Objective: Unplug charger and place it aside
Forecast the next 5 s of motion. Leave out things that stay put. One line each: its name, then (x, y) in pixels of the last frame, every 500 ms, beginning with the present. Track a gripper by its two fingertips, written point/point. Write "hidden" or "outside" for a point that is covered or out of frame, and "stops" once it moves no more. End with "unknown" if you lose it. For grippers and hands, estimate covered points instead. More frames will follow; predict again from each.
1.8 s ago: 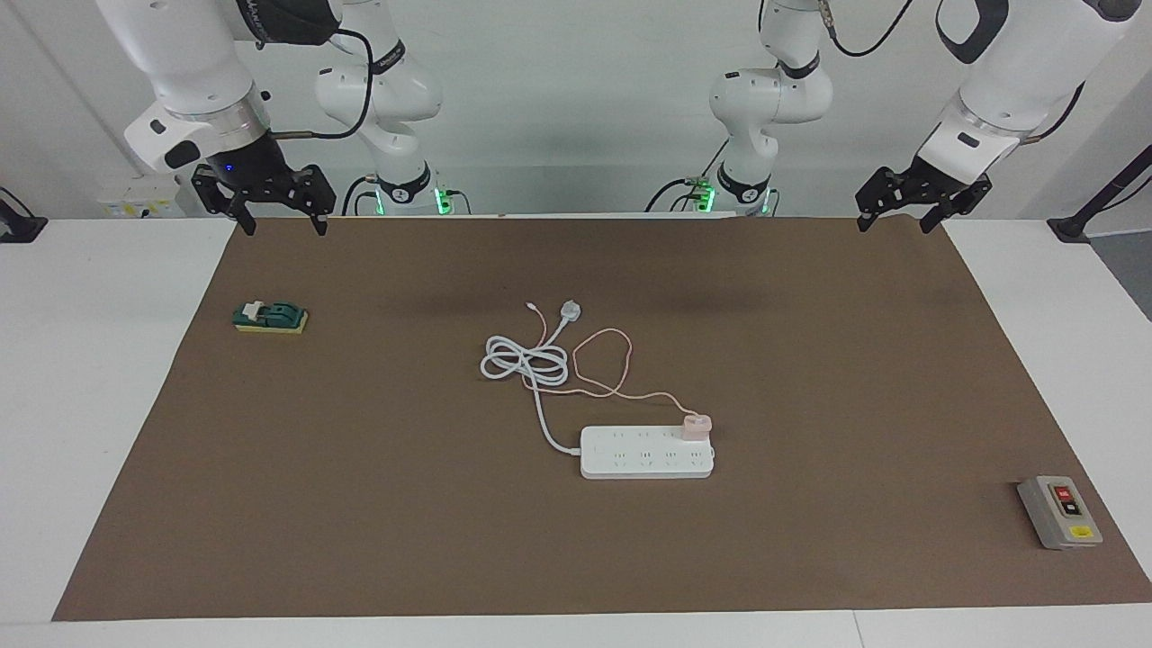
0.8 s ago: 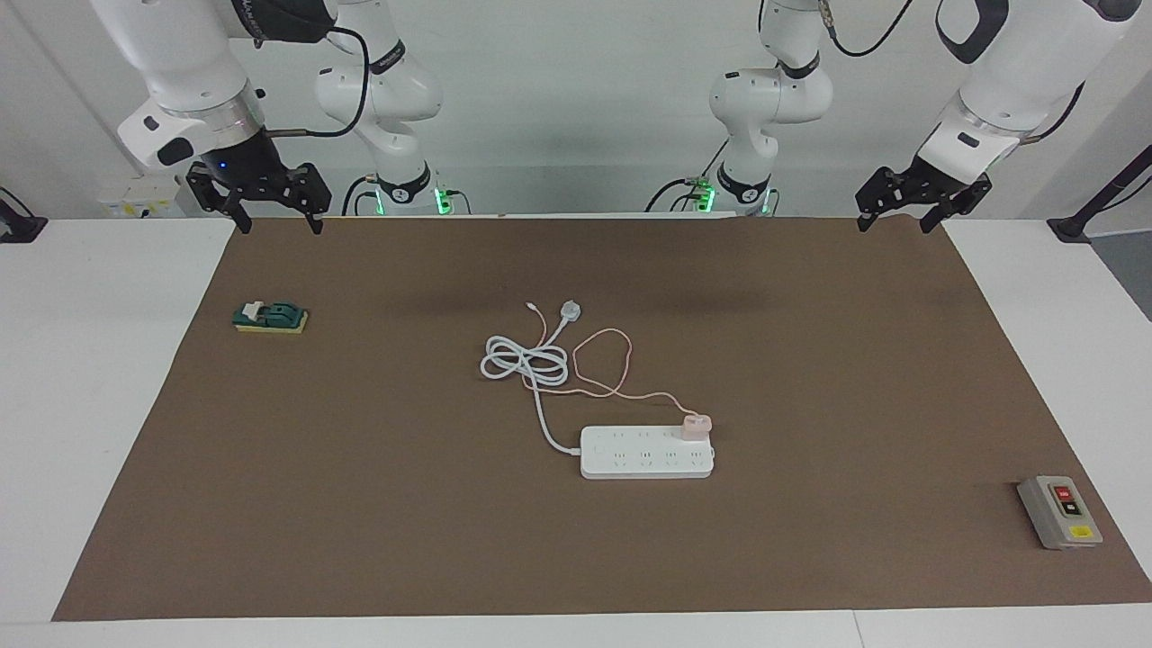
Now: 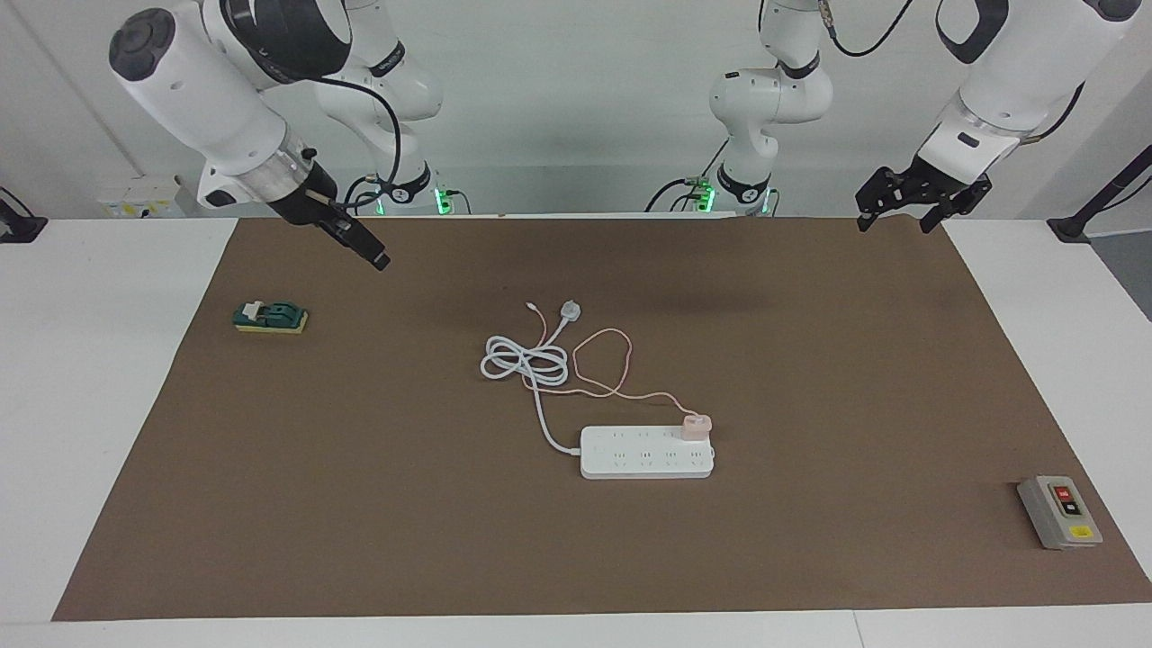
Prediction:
robot's left gripper: (866, 226)/(924, 226) (866, 226)/(924, 226) (857, 241)/(912, 235) (805, 298)/(835, 267) (756, 397)/(757, 348) (735, 453)/(721, 401) (724, 458)/(707, 409) (715, 449)/(700, 401) (708, 446)/(696, 398) (703, 443)/(692, 397) (696, 436)/(694, 420)
robot's right gripper: (348, 240)/(384, 265) (458, 289)/(474, 332) (532, 331)/(537, 380) (582, 367)/(584, 415) (595, 397)/(600, 445) (604, 415)/(610, 463) (610, 413)/(618, 460) (605, 420)/(613, 467) (603, 422)/(612, 468) (600, 430)/(609, 476) (600, 431)/(609, 476)

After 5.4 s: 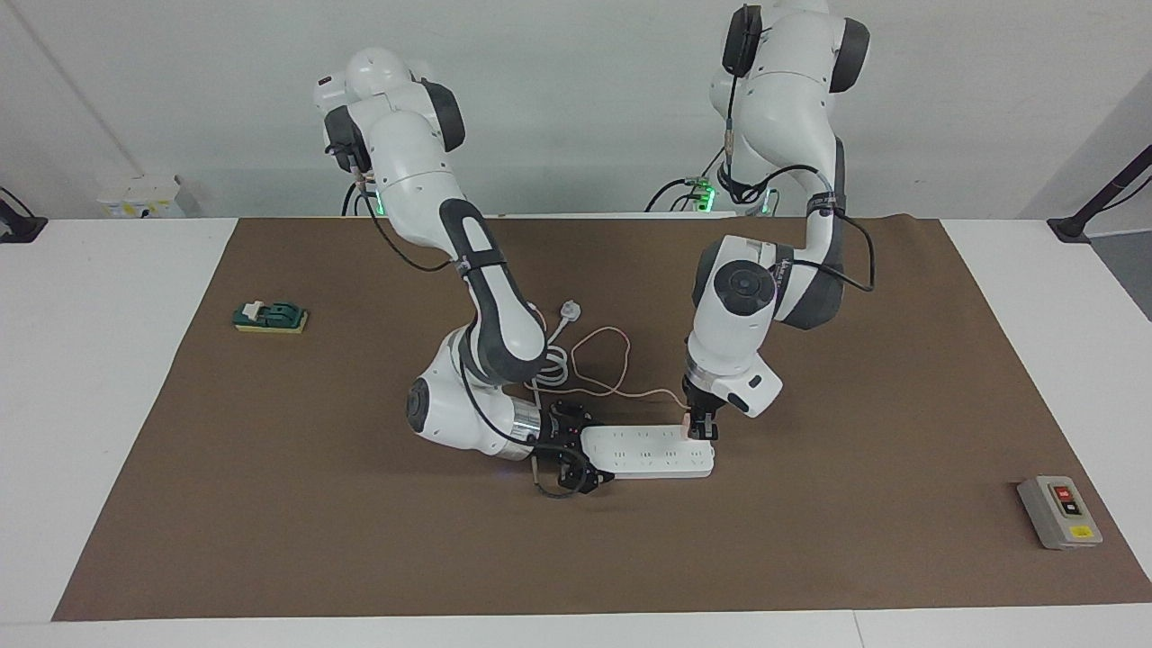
pink charger: (697, 427) (700, 415) (712, 381) (746, 380) (809, 364) (856, 344) (861, 331) (848, 313) stops
robot's left gripper: (696, 436)/(694, 420) (697, 432)/(696, 417) (714, 387)/(714, 371) (738, 389)/(747, 377) (811, 366)/(827, 362) (847, 341)/(861, 341) (861, 332)/(882, 330) (898, 322)/(938, 318) (912, 324)/(959, 321) (913, 286)/(963, 281) (908, 230)/(963, 225)
robot's right gripper: (600, 431)/(609, 476) (600, 431)/(609, 476) (600, 431)/(609, 476) (600, 430)/(610, 476) (600, 430)/(610, 476) (572, 427)/(583, 474) (522, 407)/(535, 455) (454, 356)/(477, 399) (354, 311)/(402, 330) (253, 275)/(323, 274) (223, 216)/(293, 211)

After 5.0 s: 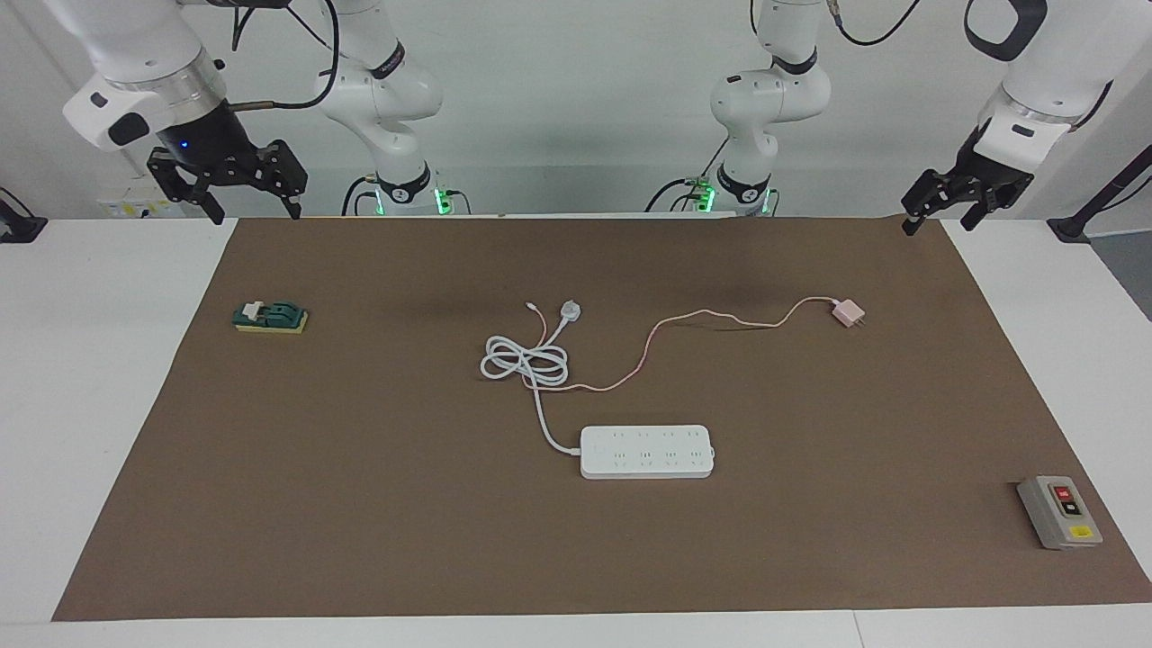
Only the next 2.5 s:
robot's left gripper: (911, 230)/(965, 225) (876, 240)/(936, 238) (871, 242)/(931, 241) (864, 243)/(921, 243) stops

